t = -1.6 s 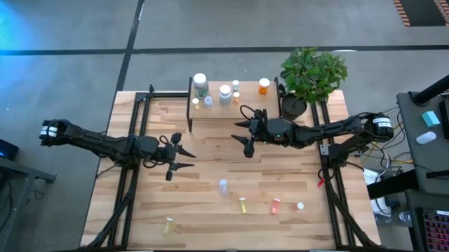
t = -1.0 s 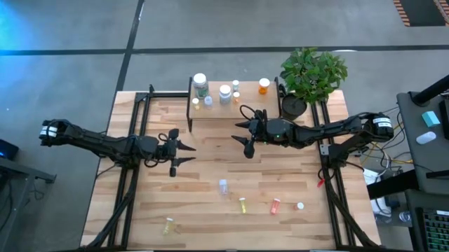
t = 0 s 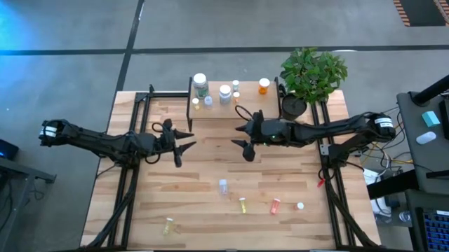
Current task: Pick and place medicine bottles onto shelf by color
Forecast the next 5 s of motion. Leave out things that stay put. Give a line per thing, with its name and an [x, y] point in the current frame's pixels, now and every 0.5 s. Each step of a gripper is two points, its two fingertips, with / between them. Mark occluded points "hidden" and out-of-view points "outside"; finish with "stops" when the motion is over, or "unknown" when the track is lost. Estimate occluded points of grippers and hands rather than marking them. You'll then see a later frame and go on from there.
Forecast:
translucent lavender pill bottle: [223, 187] [223, 187] [223, 187] [223, 187] [223, 187] [223, 187] hidden hidden hidden hidden [235, 138]
robot's left gripper: [194, 135]/[196, 141] [194, 139]/[196, 145] [195, 142]/[196, 148] [191, 141]/[192, 148] [186, 140]/[187, 146] stops
robot's right gripper: [232, 140]/[235, 130] [235, 154]/[238, 145] [222, 170]/[225, 162] [223, 179]/[228, 172] [224, 180]/[229, 174] [221, 187]/[227, 183] [223, 188]/[225, 184] [218, 177]/[218, 171] [219, 164]/[220, 158] [227, 146]/[229, 140] [230, 136]/[233, 130]

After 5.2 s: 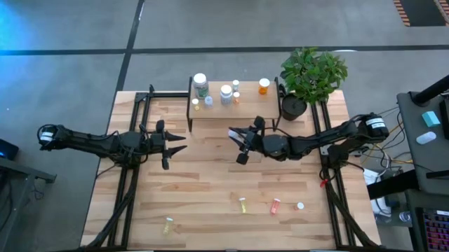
translucent lavender pill bottle: [235, 136] [239, 120] [245, 111] [247, 108] [252, 105] [260, 104] [266, 102] [264, 100] [261, 100] [257, 102] [255, 102]
robot's right gripper: [230, 135]/[233, 129] [234, 118]/[238, 113] [240, 109]/[245, 105] [242, 105]/[246, 102] [247, 105]/[252, 101] [257, 107]/[263, 104] [261, 98]/[267, 96] [261, 96]/[266, 94] [258, 96]/[265, 93] [257, 98]/[265, 94] [247, 104]/[255, 98]

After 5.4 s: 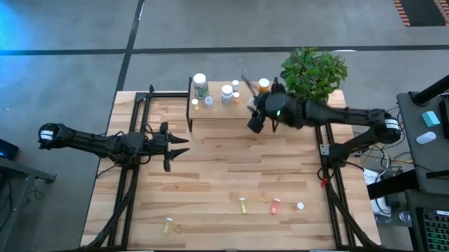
translucent lavender pill bottle: [253, 102] [254, 102] [253, 102] [253, 103] hidden hidden hidden [244, 111] [227, 129] stops
robot's left gripper: [189, 142]/[189, 148] [189, 141]/[189, 147] [189, 141]/[189, 147] [189, 141]/[189, 147] [189, 141]/[189, 147] [189, 141]/[189, 147] [189, 141]/[189, 147] [190, 140]/[190, 147] [198, 141]/[199, 148] [208, 141]/[209, 148] [218, 134]/[220, 141]
robot's right gripper: [248, 106]/[253, 98] [251, 105]/[254, 96] [254, 110]/[254, 102] [257, 109]/[256, 101] [257, 107]/[257, 99] [257, 110]/[256, 102] [256, 107]/[256, 102] [242, 114]/[243, 109] [224, 133]/[224, 128] [230, 132]/[230, 131] [223, 130]/[223, 127]

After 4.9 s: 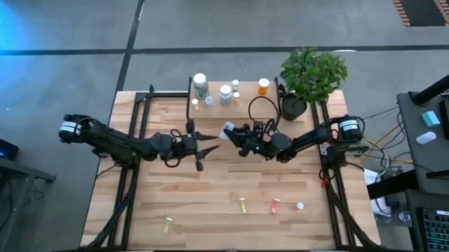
translucent lavender pill bottle: [227, 131] [223, 128] [223, 128] [222, 128] [222, 128] [221, 126] [221, 127] [220, 128] [220, 128] [208, 127] [205, 131]
robot's left gripper: [218, 138]/[219, 145] [218, 130]/[220, 136] [218, 130]/[220, 136] [218, 131]/[221, 138] [217, 128]/[222, 138] [217, 128]/[220, 135] [218, 130]/[220, 134] [217, 127]/[221, 135] [217, 127]/[220, 132] [204, 127]/[206, 132] [201, 132]/[204, 137]
robot's right gripper: [225, 130]/[225, 127] [221, 128]/[221, 125] [221, 126]/[221, 123] [221, 126]/[221, 124] [220, 126]/[221, 123] [219, 126]/[220, 123] [219, 126]/[220, 123] [218, 127]/[219, 124] [218, 127]/[219, 124] [216, 135]/[219, 128] [222, 142]/[223, 132]

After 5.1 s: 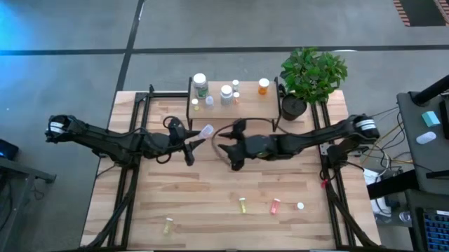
translucent lavender pill bottle: [206, 132] [206, 132] [206, 135] [208, 137] [208, 135] [205, 136] [205, 138] [205, 141] stops
robot's left gripper: [202, 133]/[204, 138] [202, 135]/[204, 140] [203, 138]/[205, 143] [204, 141]/[206, 146] [205, 142]/[207, 150] [204, 141]/[206, 149] [204, 142]/[206, 150] [204, 143]/[206, 151] stops
robot's right gripper: [219, 143]/[219, 134] [207, 142]/[205, 135] [209, 138]/[206, 133] [210, 137]/[208, 133] [212, 134]/[209, 131] [211, 135]/[210, 133] [209, 143]/[208, 141] [208, 145]/[207, 143] [205, 150]/[204, 145] stops

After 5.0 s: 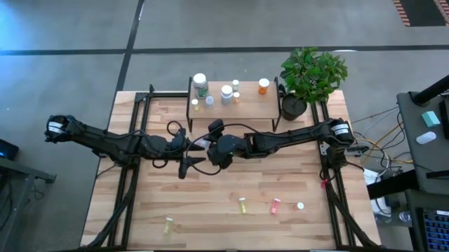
translucent lavender pill bottle: [204, 143] [209, 153] hidden hidden hidden hidden hidden hidden hidden hidden [222, 109]
robot's left gripper: [205, 146]/[206, 154] [206, 154]/[206, 162] [214, 160]/[215, 167] [214, 160]/[215, 168] [202, 149]/[202, 158] [200, 145]/[200, 154] [200, 144]/[200, 153] [200, 145]/[200, 153] [200, 145]/[200, 153] [198, 144]/[198, 152] [193, 143]/[194, 152]
robot's right gripper: [205, 150]/[204, 146] [210, 160]/[208, 155] [215, 174]/[213, 169] [224, 160]/[224, 155] [240, 151]/[241, 146] [244, 153]/[243, 143] [243, 155]/[241, 146] [244, 156]/[242, 147] [239, 152]/[238, 147] [214, 134]/[214, 128] [217, 108]/[220, 102]

